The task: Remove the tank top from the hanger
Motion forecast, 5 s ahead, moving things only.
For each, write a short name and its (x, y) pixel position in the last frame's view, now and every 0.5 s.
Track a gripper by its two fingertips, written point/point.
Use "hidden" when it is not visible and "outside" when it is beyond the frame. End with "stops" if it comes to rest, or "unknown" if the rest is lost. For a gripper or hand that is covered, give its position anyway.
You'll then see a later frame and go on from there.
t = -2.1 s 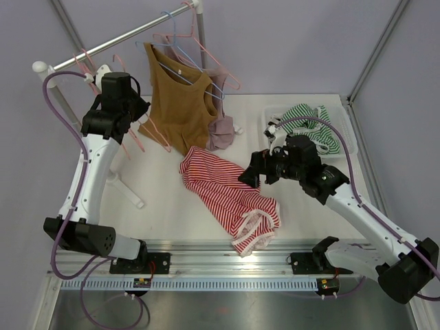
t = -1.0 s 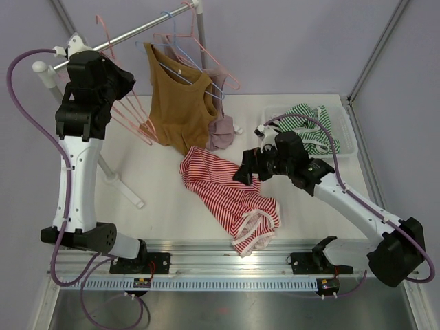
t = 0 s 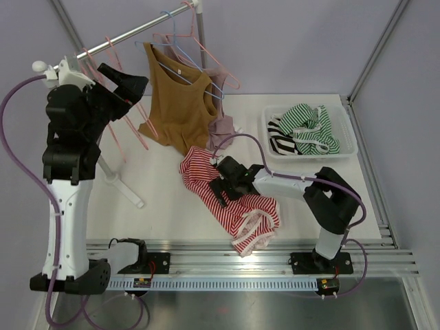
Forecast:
red-and-white striped tank top: (230, 197) (229, 181) (245, 159) (279, 141) (299, 132) stops
blue hanger: (179, 60) (179, 60) (179, 60) (179, 60) (179, 60) (179, 60) (179, 60) (179, 60) (178, 61) (177, 63) (170, 59)
robot's left gripper: (127, 95)/(145, 78) (97, 148)/(123, 150) (115, 166)/(143, 168) (115, 165)/(142, 167) (113, 162)/(140, 163) (115, 138)/(141, 134) (143, 94)/(172, 87) (166, 78)/(192, 68) (181, 65)/(192, 60) (183, 62)/(183, 62) (174, 56)/(174, 56)
robot's right gripper: (222, 203)/(240, 190) (230, 189)/(230, 189) (274, 112)/(274, 112) (320, 96)/(320, 96) (306, 131)/(306, 131) (300, 120)/(321, 128) (303, 104)/(324, 110) (287, 150)/(300, 151) (284, 167)/(296, 167) stops

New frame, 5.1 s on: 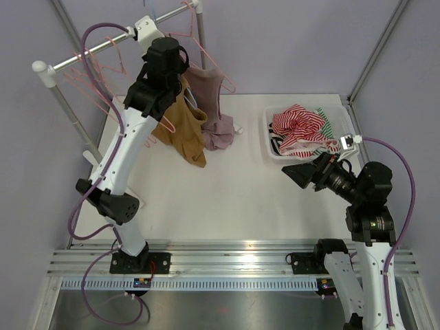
brown tank top: (177, 110) (176, 131) (190, 161) (196, 171) (197, 172) (199, 172) (204, 174) (219, 183) (227, 194) stops
blue hanger: (168, 58) (171, 88) (195, 147) (201, 167) (199, 171) (201, 169) (214, 137) (227, 85) (195, 95) (171, 69) (151, 72)
robot's left gripper: (172, 56)/(172, 56) (179, 90)/(179, 90) (201, 154)/(201, 154) (204, 174)/(204, 174) (200, 178)/(200, 178) (198, 181)/(198, 181) (207, 154)/(207, 154) (229, 98)/(229, 98) (201, 98)/(201, 98) (181, 69)/(181, 69) (162, 68)/(162, 68)
robot's right gripper: (284, 167)/(295, 167) (285, 144)/(297, 146) (246, 142)/(255, 142) (222, 148)/(233, 146) (231, 144)/(231, 144) (251, 132)/(251, 132) (239, 149)/(239, 149) (254, 167)/(254, 167) (244, 172)/(260, 165) stops

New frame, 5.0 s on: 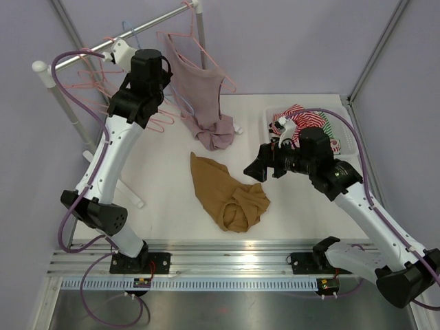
brown tank top: (228, 195) (228, 195) (228, 195) (227, 194) (230, 188) (253, 166) (290, 132) (293, 137) stops
blue hanger: (149, 72) (150, 78) (149, 75) (149, 77) (149, 78) (146, 82) (144, 82) (145, 82) (145, 82) (146, 82) (149, 80)
pink hanger: (129, 84) (128, 87) (129, 87) (130, 88) (129, 92) (129, 93) (126, 92) (125, 92) (128, 92) (129, 92) (130, 88)
robot's left gripper: (161, 72)/(161, 71) (165, 77)/(165, 77) (152, 94)/(169, 73) (128, 93)/(146, 78) (103, 155)/(126, 148) (125, 178)/(151, 173) (130, 177)/(156, 173) (131, 176)/(156, 173) (132, 176)/(158, 173) (161, 134)/(183, 132) (189, 77)/(215, 68)
robot's right gripper: (245, 171)/(262, 163) (241, 173)/(258, 166) (230, 187)/(249, 179) (222, 202)/(241, 191) (231, 193)/(232, 192) (254, 141)/(254, 141) (307, 112)/(308, 112) (294, 140)/(295, 140) (287, 132)/(304, 135) (288, 114)/(310, 121) (272, 140)/(285, 143)

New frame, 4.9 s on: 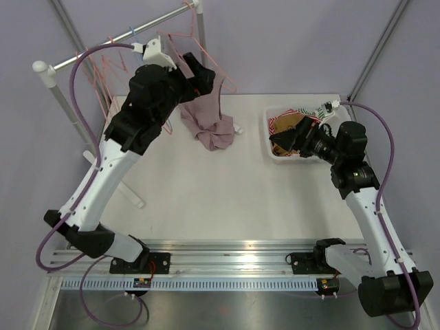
mauve tank top: (200, 98) (200, 98) (200, 98) (200, 102) (203, 107) (209, 125) (220, 159) (222, 184) (219, 190) (219, 189) (223, 183)
pink hanger: (196, 53) (196, 53) (195, 54) (191, 56) (196, 57) (196, 81) (215, 135) (215, 163) (207, 171) (205, 171) (224, 127)
robot's left gripper: (187, 81)/(213, 72) (192, 63)/(218, 53) (192, 56)/(200, 52) (193, 52)/(193, 52) (197, 46)/(197, 46) (193, 69)/(193, 69) (219, 138)/(219, 138) (209, 164)/(209, 164) (199, 171)/(199, 171) (195, 178)/(195, 178) (220, 134)/(220, 135)
robot's right gripper: (271, 137)/(285, 140) (275, 157)/(286, 157) (274, 163)/(284, 165) (274, 164)/(284, 165) (275, 164)/(285, 164) (275, 158)/(287, 156) (259, 142)/(268, 141) (237, 137)/(244, 134) (244, 136)/(244, 136) (254, 131)/(254, 131) (240, 152)/(240, 152)

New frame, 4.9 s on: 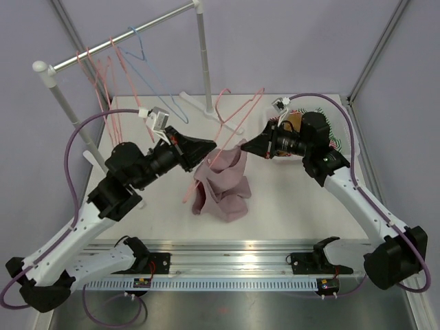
mauve tank top: (223, 182) (223, 191) (221, 198) (221, 198) (221, 198) (221, 198) (221, 198) (223, 199) (231, 187) (279, 126) (302, 134)
pink hanger: (130, 91) (130, 92) (129, 92) (128, 92) (128, 92) (129, 91) (129, 86) (128, 84) (127, 82) (129, 84) (132, 86)
pink hanger: (223, 136) (228, 62) (205, 91) (185, 74) (162, 63) (163, 68) (164, 65) stops
robot's left gripper: (215, 143)/(215, 143) (225, 73)/(225, 73) (206, 90)/(206, 90) (184, 66)/(184, 66) (161, 62)/(161, 62) (161, 76)/(171, 67) (155, 71)/(176, 57) (137, 118)/(160, 117) (135, 171)/(159, 172) (143, 176)/(167, 177) (140, 176)/(165, 177)
robot's right gripper: (242, 147)/(242, 147) (242, 175)/(242, 175) (238, 177)/(257, 170) (240, 175)/(259, 169) (241, 176)/(260, 169) (233, 182)/(252, 176) (215, 194)/(234, 185) (215, 199)/(228, 192) (233, 179)/(233, 179) (287, 113)/(287, 113) (305, 135)/(305, 135)

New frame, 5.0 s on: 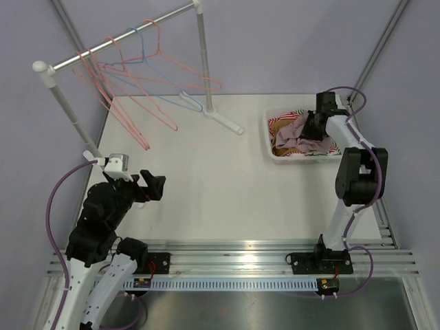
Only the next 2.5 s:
blue hanger: (152, 74) (151, 75) (151, 77) (150, 79) (148, 80) (146, 82)
pink hanger: (164, 64) (164, 66) (164, 68) (164, 70) (163, 72) (160, 74)
robot's left gripper: (140, 175)/(164, 176) (125, 176)/(150, 173) (102, 183)/(129, 172) (87, 184)/(117, 173) (92, 194)/(121, 186) (95, 191)/(124, 184)
robot's right gripper: (303, 139)/(304, 139) (298, 131)/(312, 139) (303, 114)/(328, 122) (309, 154)/(337, 156) (311, 166)/(339, 169) (311, 169)/(339, 173)

